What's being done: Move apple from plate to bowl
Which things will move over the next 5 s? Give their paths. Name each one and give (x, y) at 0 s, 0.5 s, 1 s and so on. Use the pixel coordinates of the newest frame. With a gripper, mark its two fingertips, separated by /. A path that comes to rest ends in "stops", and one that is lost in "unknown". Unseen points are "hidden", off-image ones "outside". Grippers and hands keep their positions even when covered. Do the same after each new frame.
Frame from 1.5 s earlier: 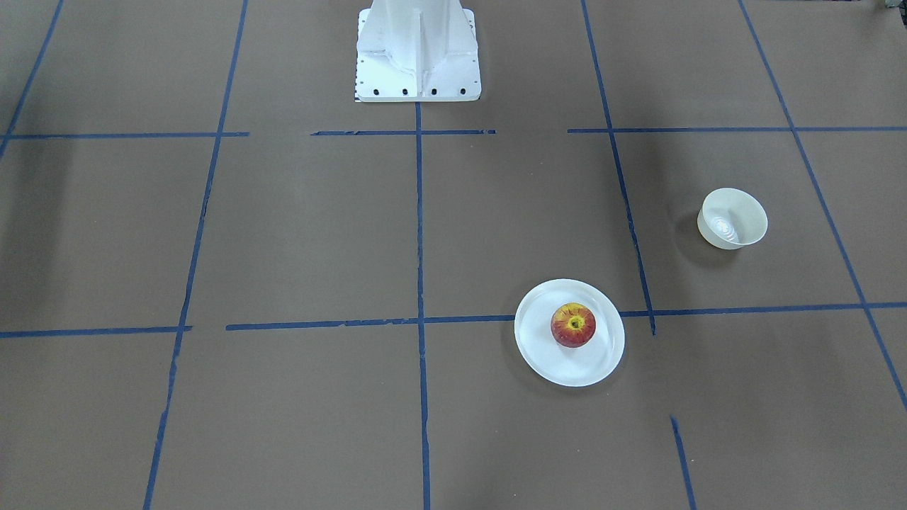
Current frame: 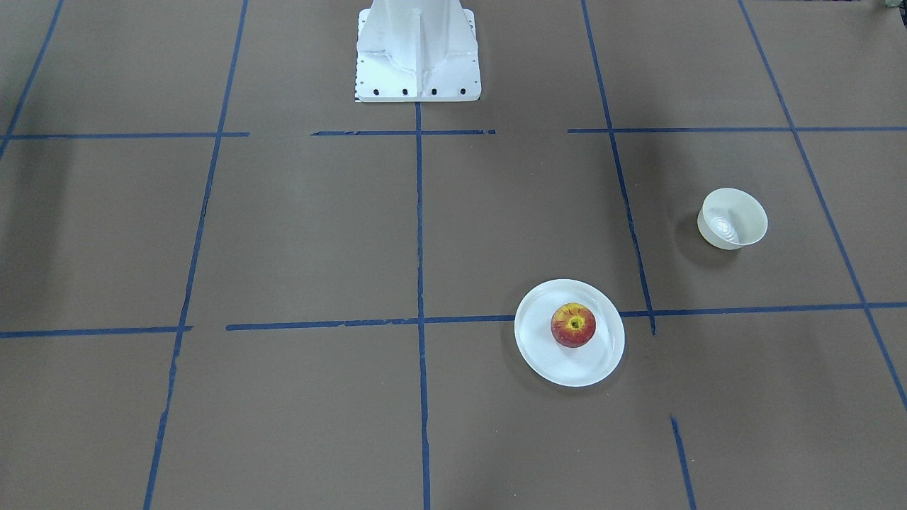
red apple: (572, 324) (572, 324) (572, 324) (572, 324) (572, 324) (572, 324) (572, 324) (572, 324) (591, 320) (609, 315) (642, 298)
robot's left gripper: outside outside/(883, 225) (834, 267)/(783, 266) (784, 300)/(732, 302) (728, 313)/(678, 320) (665, 306)/(617, 316) (626, 327)/(575, 337) (605, 325)/(555, 334) (598, 323)/(550, 331) (593, 324)/(556, 330) (666, 293)/(623, 297)

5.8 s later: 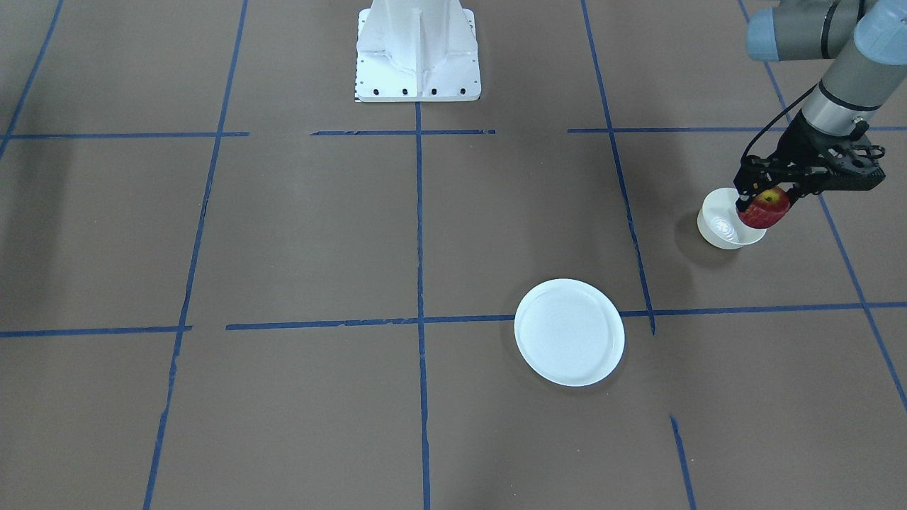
red apple: (764, 207) (753, 209) (743, 212) (735, 214) stops
robot's left gripper: (783, 210)/(745, 210) (780, 215)/(744, 216) (754, 216)/(721, 216) (749, 216)/(715, 216) (761, 209)/(717, 209) (866, 192)/(813, 189) outside outside outside outside outside

